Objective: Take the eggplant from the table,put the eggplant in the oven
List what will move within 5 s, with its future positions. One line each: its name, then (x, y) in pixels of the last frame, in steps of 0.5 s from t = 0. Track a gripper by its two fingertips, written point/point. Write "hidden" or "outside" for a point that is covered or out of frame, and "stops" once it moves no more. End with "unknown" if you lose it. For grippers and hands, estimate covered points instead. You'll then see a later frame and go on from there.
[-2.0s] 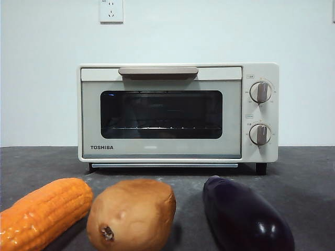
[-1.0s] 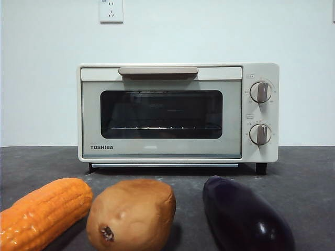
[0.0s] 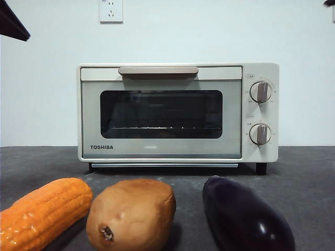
purple eggplant: (247, 217) (247, 217) (249, 216) (290, 180) (314, 52) (324, 14) (321, 13) (315, 13) (267, 25) (204, 71) (170, 101)
oven door with glass window: (161, 112) (161, 112) (161, 112) (161, 112) (161, 112) (161, 113) (160, 121) (157, 156) (157, 168) stops
left gripper: (26, 40)/(29, 36) (36, 38)/(40, 33) (37, 38)/(41, 33) (40, 36)/(43, 31) (105, 31)/(108, 27) (135, 68)/(140, 67) (128, 78)/(133, 77) (106, 39)/(112, 37) (26, 73)/(32, 69) outside outside
right gripper: (324, 4)/(334, 34) (250, 47)/(295, 85) (199, 188)/(256, 194) (240, 181)/(277, 176) (311, 64)/(334, 60) outside outside outside (208, 27)/(225, 20) (180, 77)/(188, 67) (158, 111)/(163, 99)

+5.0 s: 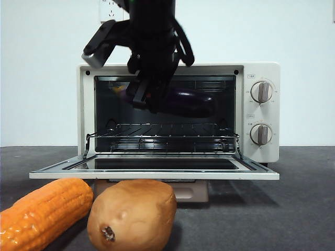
purple eggplant: (169, 101) (167, 119) (165, 120) (165, 120) (165, 120) (165, 119) (166, 116) stops
oven door with glass window: (157, 168) (157, 168) (157, 168) (157, 168) (157, 168) (157, 165) (158, 148) (160, 122) (162, 112) stops
left gripper: outside outside (1, 90)/(5, 87) (10, 151)/(16, 147) (24, 188)/(29, 184) (44, 186)/(48, 182) (56, 159)/(60, 155) (74, 117)/(77, 114) (76, 68)/(79, 65) (44, 37)/(48, 33) (15, 48)/(18, 43)
right gripper: (157, 112)/(163, 100) (157, 128)/(162, 116) (146, 129)/(154, 116) outside outside outside outside outside outside (286, 29)/(291, 32) (288, 47)/(291, 52)

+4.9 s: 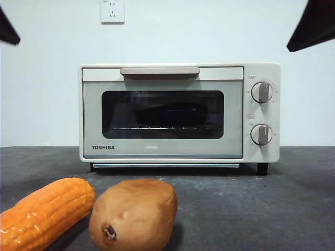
left gripper: (16, 44)/(20, 40) (5, 74)/(8, 68) (1, 66)/(3, 62) outside outside outside outside outside outside outside outside
right gripper: (287, 47)/(291, 51) (292, 51)/(294, 56) (291, 49)/(294, 55) (291, 49)/(294, 54) (291, 49)/(294, 54) (291, 48)/(294, 54) (292, 48)/(294, 53) (304, 36)/(306, 41) outside outside outside

